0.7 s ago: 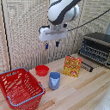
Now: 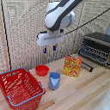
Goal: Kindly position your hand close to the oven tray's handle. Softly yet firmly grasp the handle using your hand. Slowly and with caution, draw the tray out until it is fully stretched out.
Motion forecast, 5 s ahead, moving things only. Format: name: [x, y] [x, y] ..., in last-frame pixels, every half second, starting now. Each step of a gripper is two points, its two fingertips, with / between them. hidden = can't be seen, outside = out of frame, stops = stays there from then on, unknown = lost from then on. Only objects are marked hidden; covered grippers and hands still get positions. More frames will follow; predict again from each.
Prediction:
gripper: [55, 50]/[46, 52] [57, 48]/[49, 51] [61, 46]/[53, 51] [64, 43]/[58, 49] [67, 41]/[62, 49] [72, 39]/[68, 47] [81, 38]/[76, 47] [86, 40]/[80, 48] [92, 44]/[86, 50] [97, 44]/[90, 50] [98, 45]/[92, 51]

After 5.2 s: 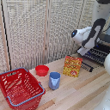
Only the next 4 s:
black oven tray: [102, 50] [102, 50] [102, 50] [102, 50] [102, 50] [100, 51] [97, 52] [96, 53] [96, 53]
gripper: [99, 47]/[92, 53] [100, 50]/[93, 56] [100, 51]/[94, 57] [100, 51]/[96, 55] [99, 52]/[99, 52] [97, 52]/[96, 53] [92, 53]/[92, 54] [91, 54]/[90, 54] [91, 54]/[89, 55]

